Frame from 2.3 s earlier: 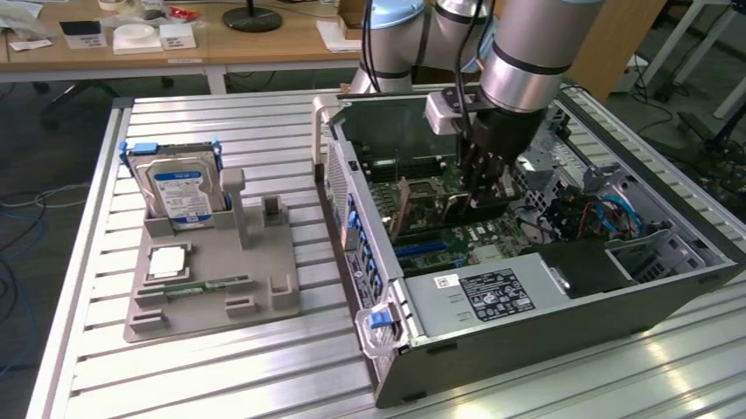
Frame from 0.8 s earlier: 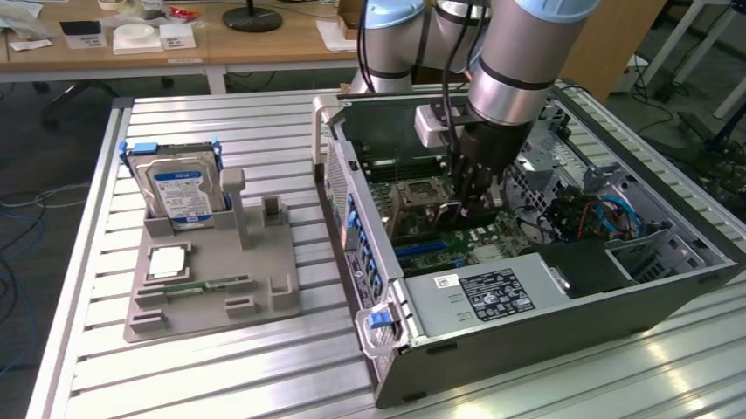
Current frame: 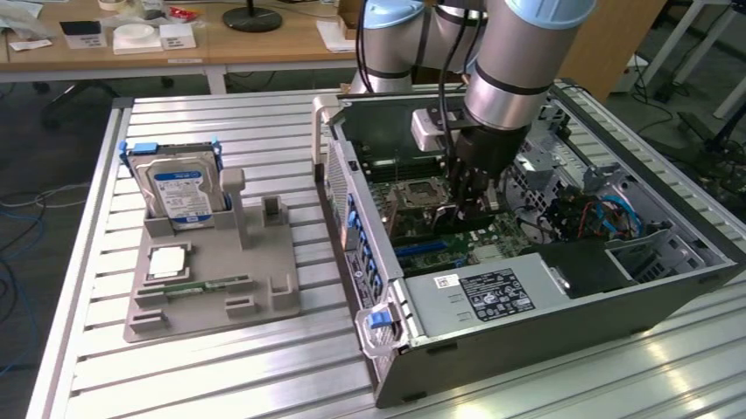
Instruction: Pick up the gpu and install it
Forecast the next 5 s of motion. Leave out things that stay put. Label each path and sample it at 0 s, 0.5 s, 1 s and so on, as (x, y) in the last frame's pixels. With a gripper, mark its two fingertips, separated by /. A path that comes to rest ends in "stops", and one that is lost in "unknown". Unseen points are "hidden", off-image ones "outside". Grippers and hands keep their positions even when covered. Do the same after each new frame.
graphics card: (442, 221) (441, 222) (440, 223) (437, 225) (436, 226) (434, 227) (432, 230) stops
gripper: (452, 214)/(456, 224) (451, 215)/(455, 224) (450, 217)/(454, 226) (448, 218)/(452, 228) (446, 220)/(450, 230) (444, 221)/(448, 230) (443, 222)/(446, 232) (441, 224)/(444, 233) stops

